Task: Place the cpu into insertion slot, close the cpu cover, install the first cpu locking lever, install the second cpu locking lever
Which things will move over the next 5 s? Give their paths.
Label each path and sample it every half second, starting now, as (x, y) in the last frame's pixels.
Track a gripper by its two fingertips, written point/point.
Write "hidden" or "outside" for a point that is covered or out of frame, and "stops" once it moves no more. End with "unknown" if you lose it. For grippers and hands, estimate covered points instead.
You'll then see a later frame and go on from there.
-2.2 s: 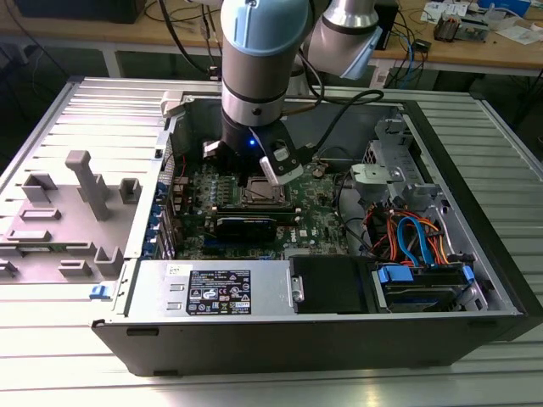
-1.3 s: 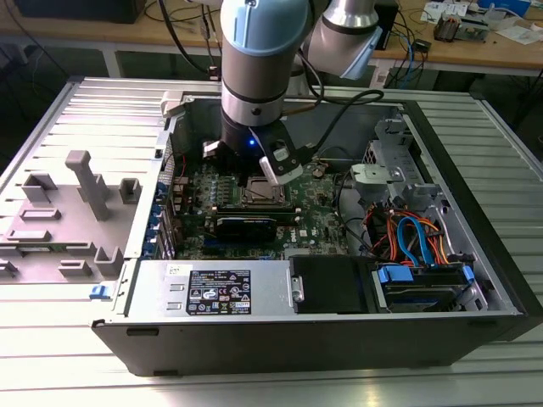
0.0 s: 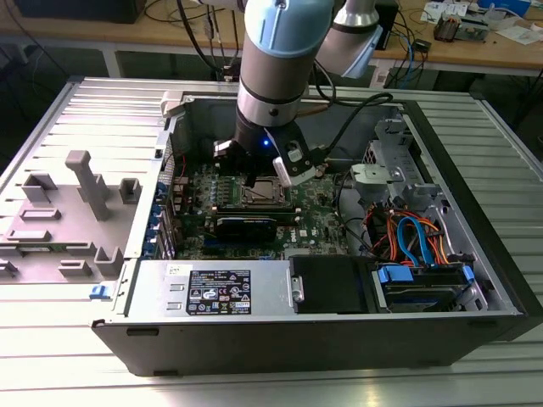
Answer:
gripper: (251, 182)/(250, 182) (250, 182)/(250, 182) (253, 182)/(253, 182) (253, 187)/(253, 187) (253, 191)/(252, 191) (252, 195)/(252, 195) (248, 195)/(247, 195) stops

